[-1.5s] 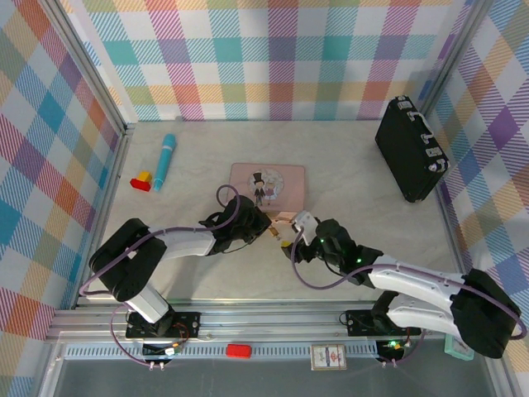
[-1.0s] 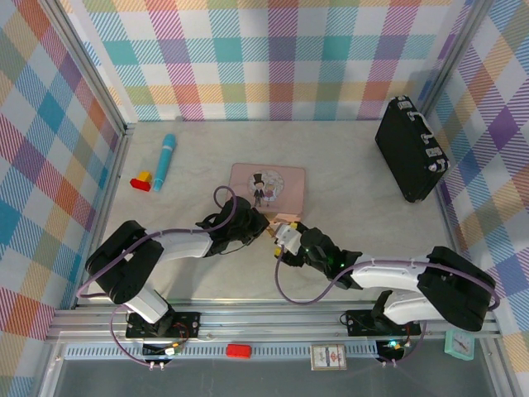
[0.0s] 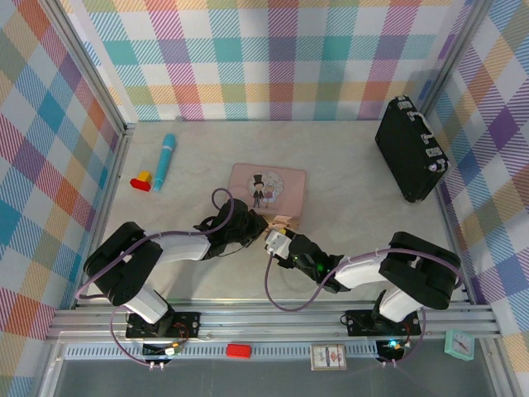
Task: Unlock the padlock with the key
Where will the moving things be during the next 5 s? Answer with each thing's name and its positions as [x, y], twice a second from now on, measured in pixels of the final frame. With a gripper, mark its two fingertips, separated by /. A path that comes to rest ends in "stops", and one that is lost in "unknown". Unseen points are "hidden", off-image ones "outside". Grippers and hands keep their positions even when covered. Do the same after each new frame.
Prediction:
pink tin box: [266, 194] [266, 194] [266, 194] [266, 194] [266, 194] [266, 194] [267, 194] [267, 194] [267, 194] [267, 188] [276, 187]
brass padlock: [266, 228] [266, 228] [266, 228] [266, 227] [269, 228] [271, 227] [272, 229] [269, 230] [266, 231] [269, 227] [277, 222]
robot's left gripper: [266, 225]/[266, 224] [266, 224]/[266, 224] [266, 224]/[266, 224] [266, 224]/[266, 224] [268, 224]/[268, 223] [265, 227]/[270, 221] [252, 230]/[262, 222] [232, 220]/[246, 212] [217, 196]/[236, 188] [229, 198]/[246, 193] [244, 205]/[261, 200]
robot's right gripper: [273, 244]/[279, 233] [276, 240]/[279, 235] [275, 240]/[278, 235] [275, 238]/[277, 237] [276, 241]/[277, 241] [275, 243]/[275, 243] [279, 243]/[279, 243] [276, 244]/[278, 244] [273, 243]/[286, 240] [278, 217]/[293, 215] [282, 217]/[294, 217]

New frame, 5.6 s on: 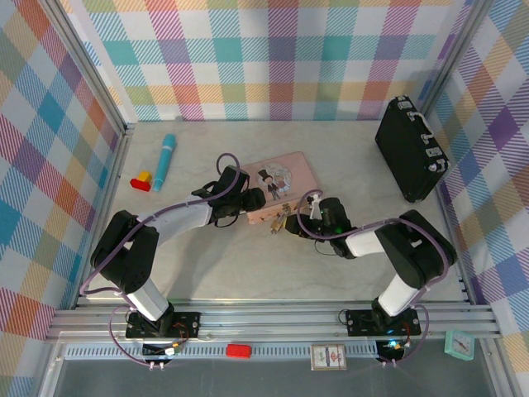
brass padlock: [279, 222] [280, 220] [280, 218] [278, 215] [278, 213] [281, 211] [285, 209] [290, 208] [298, 206] [312, 203] [327, 218]
small silver key: [274, 232] [274, 230] [274, 228] [273, 225] [272, 222] [274, 219] [278, 217] [282, 216] [289, 215] [304, 212] [321, 230]
robot's left gripper: [244, 205]/[261, 200] [245, 205]/[261, 200] [245, 206]/[261, 200] [246, 206]/[261, 200] [246, 207]/[261, 200] [246, 207]/[261, 200] [246, 207]/[261, 200] [246, 207]/[261, 200] [245, 208]/[261, 200] [225, 212]/[247, 206] [188, 218]/[213, 215]
robot's right gripper: [285, 222]/[291, 224] [283, 219]/[286, 221] [281, 217]/[283, 218] [281, 215]/[281, 215] [283, 211]/[284, 212] [285, 209]/[285, 209] [287, 207]/[287, 207] [294, 205]/[294, 206] [302, 205]/[302, 206] [312, 201]/[313, 201] [331, 215]/[332, 215]

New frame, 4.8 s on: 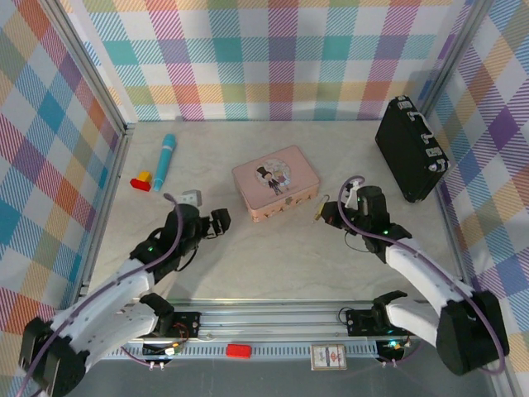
brass padlock: [322, 208] [334, 231] [341, 246] stops
small silver key: [315, 221] [330, 244] [338, 259] [336, 259] stops
robot's left gripper: [201, 216]/[224, 212] [182, 226]/[207, 222] [180, 226]/[205, 222] [180, 226]/[206, 222] [179, 226]/[205, 221] [167, 207]/[197, 199] [140, 210]/[171, 198] [160, 202]/[189, 199] [160, 194]/[188, 189] stops
robot's right gripper: [321, 209]/[321, 209] [341, 236]/[341, 236] [341, 246]/[342, 247] [338, 245]/[339, 245] [335, 231]/[349, 234] [345, 185]/[375, 189] [347, 190]/[377, 192] [351, 195]/[380, 197] [349, 194]/[376, 193] stops

